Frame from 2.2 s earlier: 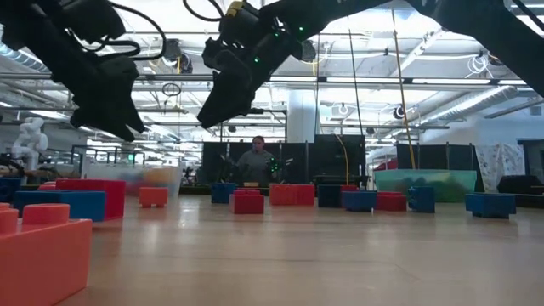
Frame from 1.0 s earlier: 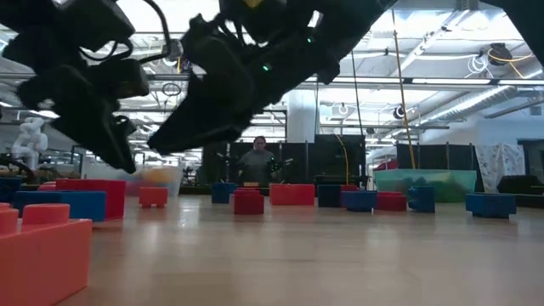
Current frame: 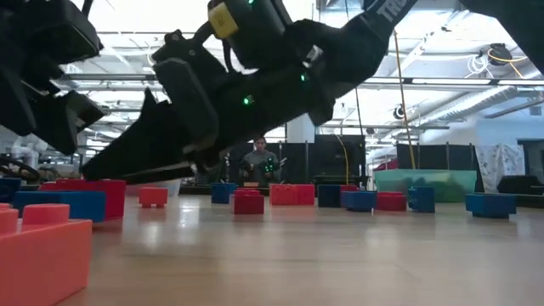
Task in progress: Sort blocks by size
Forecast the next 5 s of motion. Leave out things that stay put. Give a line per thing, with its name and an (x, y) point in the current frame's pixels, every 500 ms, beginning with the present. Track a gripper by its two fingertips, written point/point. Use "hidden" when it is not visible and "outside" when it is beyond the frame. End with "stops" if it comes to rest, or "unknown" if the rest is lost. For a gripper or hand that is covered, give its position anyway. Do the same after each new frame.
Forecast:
large red block: (86, 201) (84, 201) (80, 194) (76, 186) (89, 173) (111, 155) (134, 137) (111, 167) (108, 174) stops
robot's left gripper: (70, 154)/(29, 135) (68, 185)/(24, 176) (84, 197)/(49, 192) (95, 184)/(61, 177) (107, 177)/(89, 174) (143, 137)/(146, 138) (131, 134)/(141, 137) (113, 146)/(130, 151) (130, 151)/(150, 154) (154, 141)/(169, 137) (127, 133)/(117, 113)
robot's right gripper: (90, 169)/(116, 178) (93, 186)/(113, 189) (95, 177)/(106, 180) (91, 169)/(103, 173) (97, 160)/(114, 166) (190, 163)/(209, 161) (187, 171)/(207, 170) (176, 160)/(196, 161) (159, 139)/(177, 147) (142, 116)/(160, 128) (128, 105)/(142, 107)

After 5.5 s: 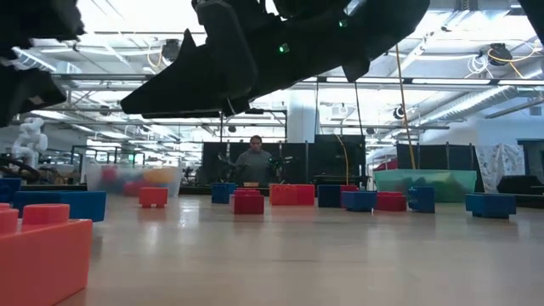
yellow block: hidden hidden hidden hidden hidden hidden (39, 123) (75, 111) (110, 99) (110, 97) (115, 92)
blue block: (7, 190) (7, 190) (7, 190) (7, 190) (7, 190) (10, 191) (24, 192) stops
robot's left gripper: outside outside outside outside outside outside (82, 139)/(63, 129) (143, 123)/(129, 106) (155, 119)/(141, 100) (158, 117)/(144, 96) (166, 112)/(152, 89)
robot's right gripper: (128, 102)/(144, 109) (130, 108)/(146, 114) (130, 107)/(146, 113) (133, 113)/(149, 121) (138, 125)/(155, 133) (136, 120)/(153, 129) (141, 120)/(146, 93) (142, 116)/(143, 83) (140, 111)/(140, 89) (138, 109)/(140, 86) (136, 102)/(137, 86)

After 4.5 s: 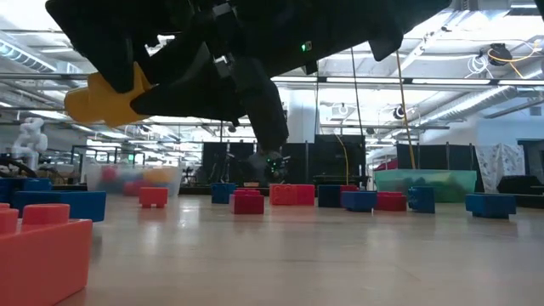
yellow block: (110, 97) (115, 92) (126, 114) (138, 103) (149, 93) (150, 95) (143, 107) (140, 114) (148, 132) (138, 156) (137, 163)
robot's left gripper: (158, 117)/(144, 96) (166, 112)/(152, 89) (168, 95)/(153, 66) (133, 93)/(119, 82) (145, 101)/(135, 101) (166, 93)/(157, 88) (158, 108)/(155, 108) (141, 117)/(146, 121) (149, 133)/(157, 136) (130, 163)/(139, 166) (121, 156)/(136, 162)
robot's right gripper: (138, 109)/(140, 86) (136, 102)/(137, 86) (143, 112)/(144, 101) (166, 82)/(171, 78) (164, 83)/(169, 83) (163, 82)/(168, 82) (167, 83)/(177, 85) (176, 102)/(195, 107) (180, 111)/(198, 113) (187, 121)/(204, 122) (194, 129)/(210, 129)

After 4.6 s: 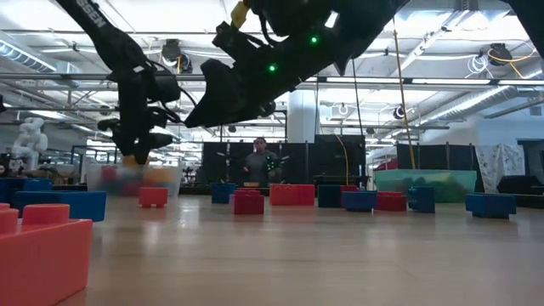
small orange block: (153, 197) (153, 197) (153, 197) (153, 197) (153, 197) (153, 197) (153, 197) (163, 198) stops
blue block: (24, 192) (24, 192) (24, 192) (24, 192) (24, 192) (24, 192) (24, 192) (37, 192) stops
robot's left gripper: (131, 164)/(140, 168) (118, 148)/(134, 154) (74, 125)/(86, 129) outside outside outside outside (152, 161)/(140, 169) (43, 142)/(22, 154) outside outside
robot's right gripper: (188, 123)/(205, 123) (193, 129)/(210, 129) (191, 130)/(206, 130) (189, 133)/(203, 133) (187, 132)/(200, 133) (190, 121)/(203, 124) (216, 101)/(226, 104) (239, 62)/(247, 68) (251, 79)/(257, 83) (256, 104)/(262, 106) (257, 105)/(261, 106)

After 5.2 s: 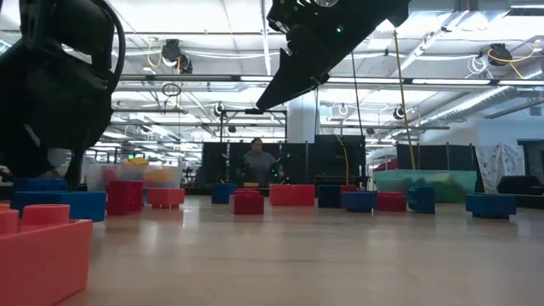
dark blue block: (330, 196) (330, 196) (330, 196) (330, 196) (330, 196) (329, 191) (328, 185) (469, 54) hidden hidden hidden
small red block: (348, 196) (348, 196) (348, 196) (348, 196) (348, 196) (371, 196) (394, 196) stops
robot's left gripper: outside (42, 181)/(41, 181) (140, 125)/(140, 125) (180, 139)/(179, 138) (237, 131)/(239, 130) (235, 141)/(236, 140) (209, 158)/(213, 161) (214, 149)/(217, 153) (264, 82)/(263, 71) (264, 79)/(260, 65) (260, 73)/(254, 57)
robot's right gripper: (258, 106)/(262, 107) (258, 100)/(261, 101) (269, 108)/(272, 109) (326, 171)/(327, 167) (325, 174)/(324, 173) (331, 204)/(329, 200) (320, 175)/(321, 175) (473, 92)/(468, 97) outside outside outside

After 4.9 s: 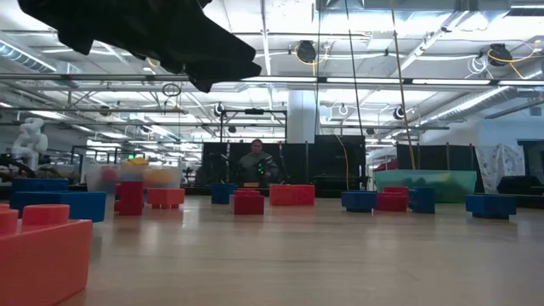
small blue block: (490, 206) (490, 206) (488, 206) (482, 206) (479, 206) hidden hidden hidden hidden hidden hidden
robot's left gripper: (261, 72)/(255, 56) (260, 75)/(255, 59) (254, 88)/(249, 72) (253, 92)/(248, 76) (253, 93)/(249, 78) (250, 97)/(247, 83) (251, 97)/(248, 83) (250, 96)/(246, 81) (251, 96)/(246, 81) (250, 96)/(246, 81) (244, 107)/(239, 94)
robot's right gripper: outside (530, 98)/(536, 108) (463, 165)/(490, 165) (471, 216)/(507, 218) (476, 216)/(490, 216) outside outside outside outside (452, 103)/(466, 107) (422, 145)/(416, 143)

